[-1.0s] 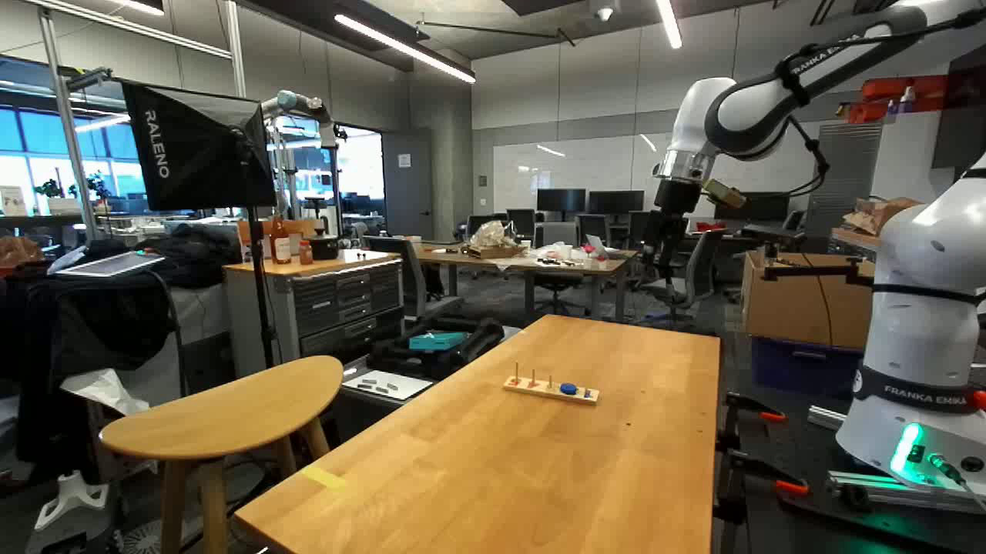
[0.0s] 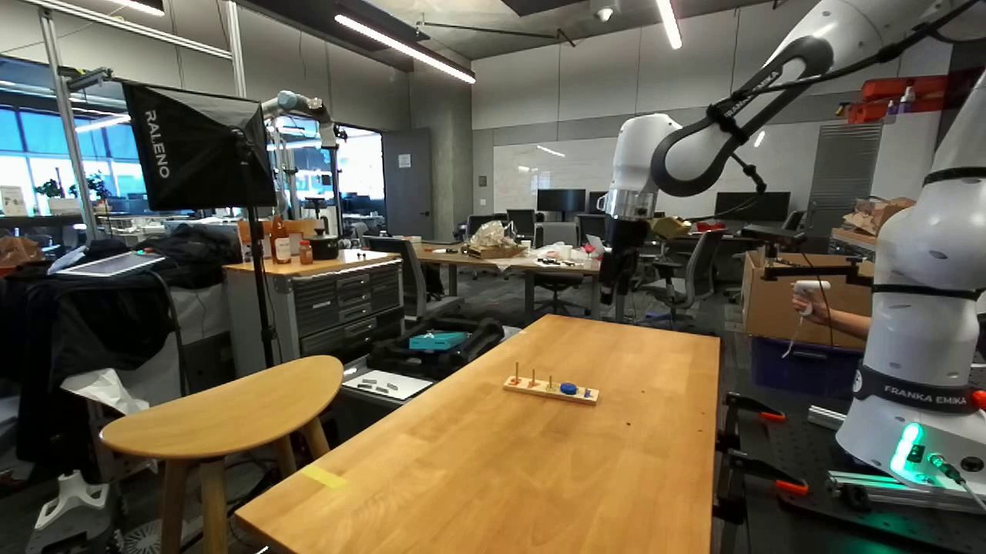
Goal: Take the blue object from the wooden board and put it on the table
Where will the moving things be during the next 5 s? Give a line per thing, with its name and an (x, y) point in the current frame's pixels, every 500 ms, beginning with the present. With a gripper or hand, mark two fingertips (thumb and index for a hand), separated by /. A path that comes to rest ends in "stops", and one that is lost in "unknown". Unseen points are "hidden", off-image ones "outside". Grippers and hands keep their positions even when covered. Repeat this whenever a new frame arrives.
blue round block: (569, 388) (569, 388) (569, 388) (569, 388) (569, 388) (569, 388) (566, 387) (560, 378) (553, 343) (577, 348) (592, 372)
human hand: (806, 289)/(793, 299) (794, 315)/(781, 324) (790, 324)/(776, 333) (789, 326)/(775, 334) (791, 330)/(777, 337) (793, 327)/(779, 336) (797, 316)/(782, 324) (806, 300)/(792, 309) (815, 323)/(801, 331) (809, 347)/(795, 355) (812, 314)/(798, 323)
gripper: (622, 293)/(608, 303) (590, 326)/(576, 340) (583, 361)/(569, 377) (572, 370)/(556, 385) (572, 372)/(555, 387) (573, 383)/(561, 395) (567, 383)/(559, 391) (562, 375)/(554, 382) (557, 342)/(547, 347) (582, 346)/(572, 352) (597, 365)/(583, 374)

